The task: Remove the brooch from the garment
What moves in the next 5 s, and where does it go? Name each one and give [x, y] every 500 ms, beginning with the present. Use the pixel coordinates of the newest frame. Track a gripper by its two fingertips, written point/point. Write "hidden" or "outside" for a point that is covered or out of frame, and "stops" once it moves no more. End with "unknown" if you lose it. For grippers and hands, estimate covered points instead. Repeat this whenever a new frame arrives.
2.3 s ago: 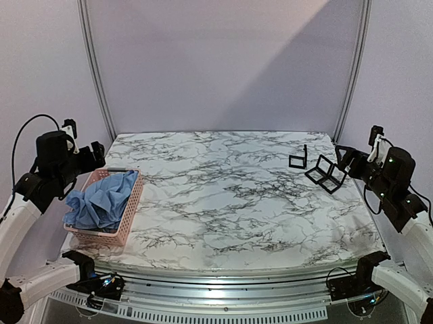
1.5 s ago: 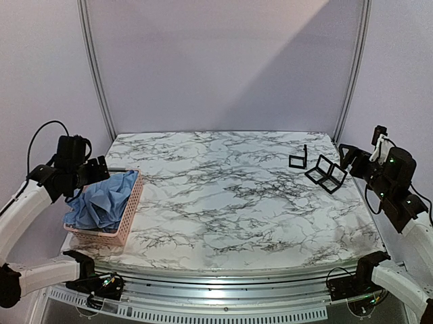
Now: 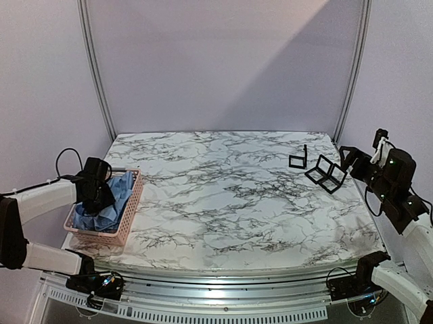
blue button-up shirt: [105, 203] [104, 186] [106, 167] [157, 135] [205, 130] [230, 176] [222, 209] [216, 222] [214, 225] [214, 220] [226, 181]
robot's left gripper: [100, 204]/[107, 201] [99, 184]/[100, 183] [101, 131]/[102, 130] [138, 96]/[139, 96] [197, 79]/[197, 79] [222, 146]/[223, 147] [181, 182]/[204, 198] [169, 187]/[194, 194] [171, 204]/[195, 206] [191, 205]/[191, 205] [181, 143]/[181, 143]
robot's right gripper: [341, 148]/[362, 158] [344, 153]/[364, 164] [350, 151]/[369, 163] [355, 138]/[375, 150] [345, 138]/[365, 146] [340, 138]/[361, 143] [321, 138]/[339, 139] [286, 157]/[302, 162] [229, 191]/[249, 193] [230, 186]/[231, 186] [237, 124]/[238, 124]

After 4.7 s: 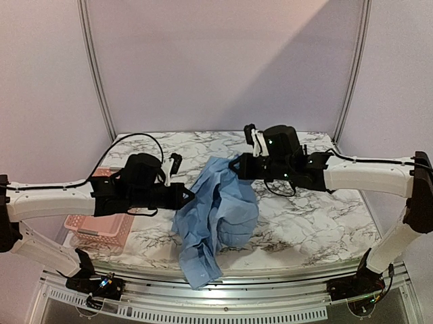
blue button-up shirt: [215, 215] [234, 159] [229, 205] [229, 210] [229, 210] [229, 210] [221, 208] [201, 205] [187, 203] stops
robot's left gripper: [193, 195]/[193, 195] [167, 123]/[167, 123] [171, 173]/[187, 173] [187, 192]/[205, 194] [192, 178]/[214, 184] [213, 177]/[238, 186] [226, 180]/[226, 180] [188, 161]/[188, 161] [172, 157]/[172, 157] [169, 162]/[169, 162] [167, 160]/[168, 161]
robot's right gripper: [230, 165]/[231, 165] [247, 103]/[248, 103] [228, 168]/[233, 167] [236, 166]/[260, 165] [254, 191]/[275, 192] [256, 207]/[260, 207] [250, 213]/[250, 213] [199, 229]/[206, 225] [219, 183]/[240, 180] [226, 167]/[239, 170] [215, 175]/[226, 177]

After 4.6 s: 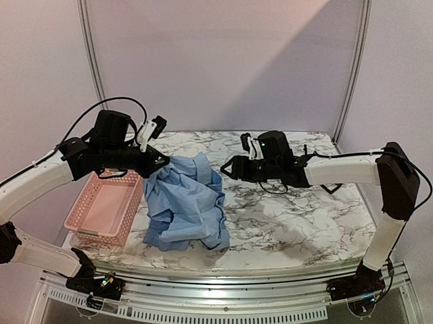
blue button-up shirt: [185, 204] [185, 203] [185, 201] [169, 138] [163, 131] [180, 152] [207, 181] [203, 199] [200, 207] stops
robot's left gripper: [168, 161]/[169, 161] [167, 160]/[167, 161] [163, 158]/[163, 158] [132, 83]/[133, 83] [116, 42]/[116, 42] [139, 43]/[139, 43] [184, 105]/[184, 105] [181, 126]/[197, 129] [186, 147]/[212, 154] [219, 202]/[246, 211] [237, 208]/[263, 223]
robot's right gripper: [221, 169]/[233, 172] [214, 176]/[224, 178] [221, 177]/[221, 177] [230, 85]/[231, 85] [235, 55]/[236, 55] [266, 51]/[268, 51] [271, 85]/[272, 85] [225, 126]/[239, 124] [245, 149]/[271, 150] [272, 179]/[296, 185] [277, 179]/[300, 188]

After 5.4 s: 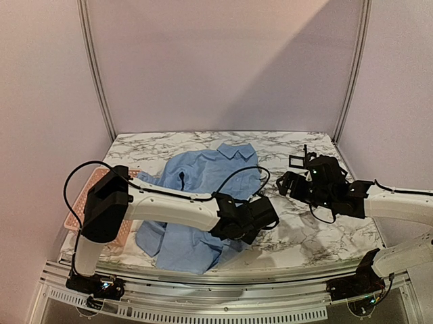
blue button-up shirt: [200, 207] [195, 200] [190, 199] [186, 208] [185, 207] [184, 206] [181, 203] [180, 188] [181, 185] [181, 191] [180, 201]
robot's left gripper: [239, 221]/[249, 226] [238, 196]/[238, 196] [179, 179]/[179, 179] [165, 183]/[165, 183] [164, 182]/[165, 182] [163, 180]/[163, 180] [162, 179]/[163, 179] [151, 155]/[151, 155] [146, 143]/[146, 143] [148, 176]/[150, 176] [143, 175]/[164, 177]
robot's right gripper: [278, 181]/[300, 189] [282, 178]/[304, 188] [273, 180]/[292, 186] [260, 182]/[276, 190] [258, 181]/[271, 189] [257, 189]/[267, 194] [259, 192]/[260, 192] [274, 141]/[275, 142] [288, 118]/[289, 119] [266, 135]/[267, 135] [232, 139]/[237, 141]

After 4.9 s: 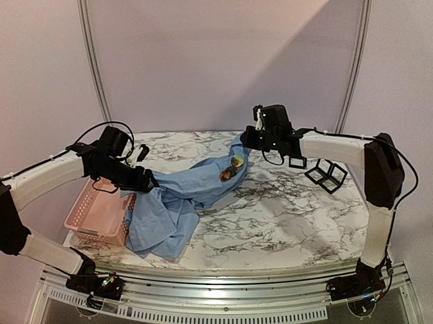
blue button-up shirt: [180, 200] [180, 201] [180, 201] [180, 201] [180, 201] [183, 201] [204, 210] [210, 215] stops
robot's left gripper: [143, 187]/[158, 188] [166, 161]/[188, 165] [195, 166]/[215, 172] [204, 178]/[206, 179] [205, 180]/[207, 180] [201, 171]/[216, 176] [203, 154]/[222, 159] [221, 153]/[242, 162] [222, 162]/[243, 172] [226, 162]/[246, 172] [239, 173]/[243, 175]
robot's right gripper: [241, 137]/[243, 138] [230, 139]/[249, 142] [254, 154]/[273, 160] [242, 166]/[250, 170] [239, 171]/[242, 172] [247, 170]/[247, 170] [282, 208]/[282, 209] [288, 223]/[289, 224] [286, 222]/[287, 222] [285, 223]/[285, 223] [282, 224]/[283, 225]

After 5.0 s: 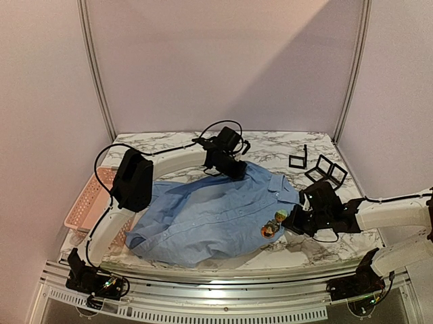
blue button-up shirt: [210, 216] [210, 197] [214, 143] [226, 115] [230, 161] [230, 198] stops
robot's left gripper: [241, 174]/[241, 174] [218, 116]/[218, 116] [182, 69]/[182, 69] [151, 15]/[151, 15] [176, 47]/[176, 47] [180, 131]/[199, 130] [175, 127]/[198, 124] [162, 186]/[185, 187] [156, 224]/[162, 224] [161, 237]/[169, 238] [162, 242]/[172, 244]
robot's right gripper: [282, 223]/[283, 224] [292, 198]/[293, 198] [304, 128]/[304, 128] [324, 66]/[324, 66] [302, 81]/[302, 81] [256, 125]/[274, 124] [256, 135]/[276, 136] [274, 177]/[294, 183] [287, 194]/[307, 202] [287, 196]/[307, 205] [287, 197]/[307, 207]

